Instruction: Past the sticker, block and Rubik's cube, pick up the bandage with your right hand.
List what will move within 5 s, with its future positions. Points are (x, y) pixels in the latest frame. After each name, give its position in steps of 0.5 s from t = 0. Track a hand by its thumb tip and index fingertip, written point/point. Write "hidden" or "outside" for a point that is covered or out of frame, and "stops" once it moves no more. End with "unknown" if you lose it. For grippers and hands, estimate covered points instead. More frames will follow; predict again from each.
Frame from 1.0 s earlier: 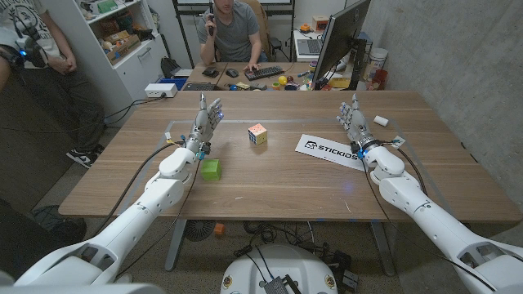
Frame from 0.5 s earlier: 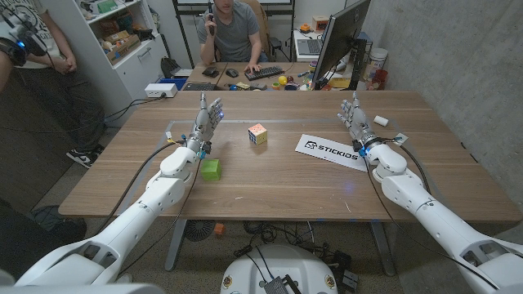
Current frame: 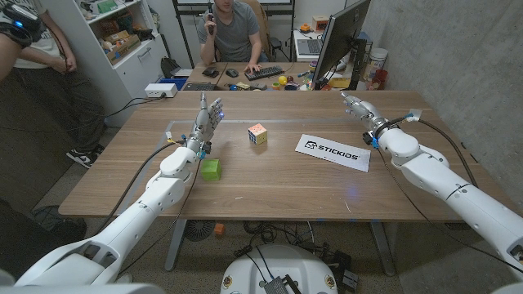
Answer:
white bandage roll: hidden hidden (381, 121) (381, 121) (381, 121) (381, 121) (381, 121) (381, 121) (382, 120) (384, 119) (389, 101)
right robot hand: (341, 92)/(344, 100) (337, 93)/(348, 92) (339, 100)/(351, 89) (347, 108)/(357, 94) (354, 118)/(360, 102) (362, 123)/(366, 108) (368, 125)/(371, 112) (374, 127)/(377, 117) (377, 125)/(379, 115) (379, 123)/(381, 114) (387, 106)/(388, 96)

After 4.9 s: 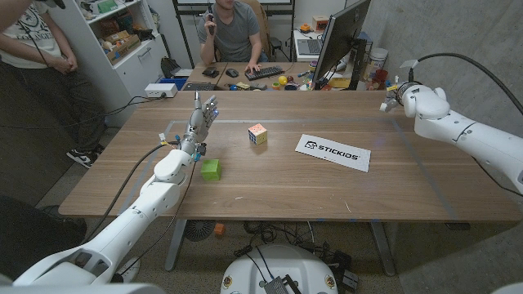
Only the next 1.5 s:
white bandage roll: (387, 108) (398, 78) (403, 64) (404, 61)
right robot hand: (384, 113)/(385, 103) (396, 82)/(397, 72) (402, 68)/(403, 58) (403, 66)/(404, 56)

